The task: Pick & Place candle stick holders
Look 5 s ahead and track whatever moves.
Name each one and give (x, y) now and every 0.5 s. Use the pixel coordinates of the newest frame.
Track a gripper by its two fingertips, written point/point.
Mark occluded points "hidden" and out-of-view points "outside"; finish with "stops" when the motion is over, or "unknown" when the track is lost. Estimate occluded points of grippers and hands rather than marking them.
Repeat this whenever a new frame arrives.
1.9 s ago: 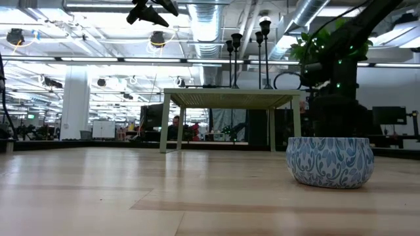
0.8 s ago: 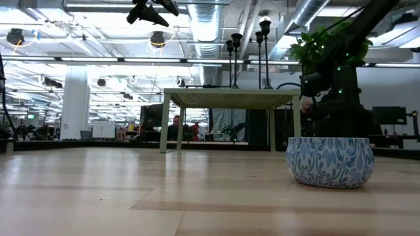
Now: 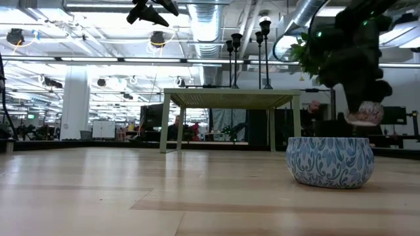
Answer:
red patterned ceramic holder: (364, 113) (335, 101) (285, 90) (237, 82) (196, 88) (188, 119) (178, 142) (183, 146) (185, 149) stops
robot's left gripper: (163, 23)/(170, 12) (164, 22)/(171, 11) (165, 22)/(171, 10) (160, 23)/(166, 10) (155, 20)/(160, 7) (154, 19)/(160, 7) (154, 20)/(159, 7) (154, 20)/(159, 7) (154, 19)/(160, 6) (148, 26)/(153, 12) (145, 52)/(144, 32)
robot's right gripper: (352, 114)/(364, 122) (330, 97)/(340, 114) (277, 90)/(282, 107) (219, 68)/(225, 86) (188, 82)/(195, 98) (180, 115)/(186, 123) (169, 139)/(176, 141) (177, 145)/(182, 149) (183, 142)/(190, 149) (231, 43)/(234, 57) outside

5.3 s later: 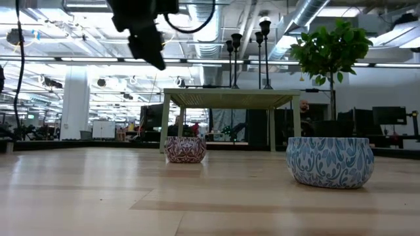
red patterned ceramic holder: (185, 149) (185, 149) (185, 149) (185, 149) (184, 149) (182, 149) (183, 122) (187, 54) (191, 57) (191, 74) (180, 79)
robot's left gripper: (165, 53)/(159, 32) (192, 82)/(182, 70) (206, 98)/(200, 88) (213, 103)/(203, 90) (209, 129)/(197, 121) (205, 141)/(195, 137) (208, 111)/(204, 100) (190, 37)/(199, 25) (194, 60)/(205, 52) (188, 72)/(201, 67) (180, 78)/(193, 73)
robot's right gripper: outside outside outside/(351, 9) stops

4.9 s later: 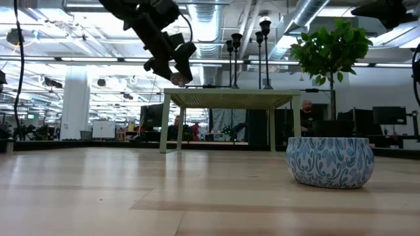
robot's left gripper: (180, 77)/(193, 72) (183, 87)/(196, 82) (184, 87)/(196, 83) (187, 91)/(199, 86) (187, 89)/(201, 83) (187, 66)/(200, 59) outside (241, 29)/outside (316, 46)/outside (339, 49)/outside (338, 54)/outside
robot's right gripper: outside/(352, 12) outside/(352, 12) outside/(352, 13) outside/(352, 14) outside/(352, 14) outside/(352, 14) outside/(352, 14) outside/(355, 13) outside/(362, 12) outside/(367, 14) outside/(367, 16)

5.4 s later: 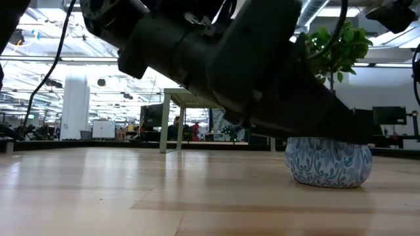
light blue floral ceramic holder: (329, 162) (329, 162) (326, 148) (301, 110) (246, 69) (210, 53) (203, 76) (205, 81) (206, 86) (208, 87) (210, 87)
robot's left gripper: (345, 75)/(387, 33) (344, 104)/(389, 79) (345, 98)/(384, 74) (307, 38)/(340, 8) (222, 13)/(244, 2) (204, 51)/(223, 47) (197, 71)/(217, 67) (199, 74)/(218, 69) (203, 79)/(222, 73) (205, 80)/(223, 74) (206, 80)/(225, 74)

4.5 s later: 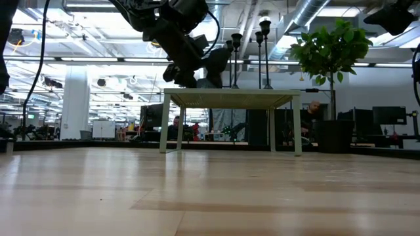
robot's left gripper: (205, 80)/(223, 74) (206, 80)/(225, 74) (200, 51)/(217, 43) (188, 2)/outside outside outside outside outside outside outside outside
robot's right gripper: outside/(365, 21) outside/(365, 21) outside/(367, 22) outside outside outside outside/(394, 142) outside outside outside outside

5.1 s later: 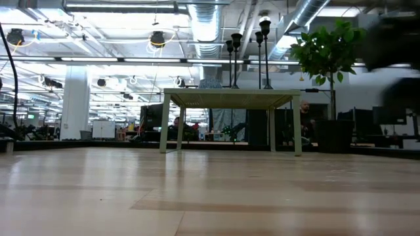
dark blue patterned ceramic holder: hidden (316, 153) (284, 153) stops
robot's left gripper: outside outside (145, 5)/outside (197, 37)/(196, 3) (214, 44)/(219, 10) (221, 48)/(227, 13) (233, 62)/(239, 32) (264, 99)/(272, 79) (280, 100)/(293, 86) (282, 99)/(296, 85) (288, 102)/(303, 90)
robot's right gripper: outside (287, 124)/(284, 135) (273, 16)/(270, 47) outside outside outside outside outside stops

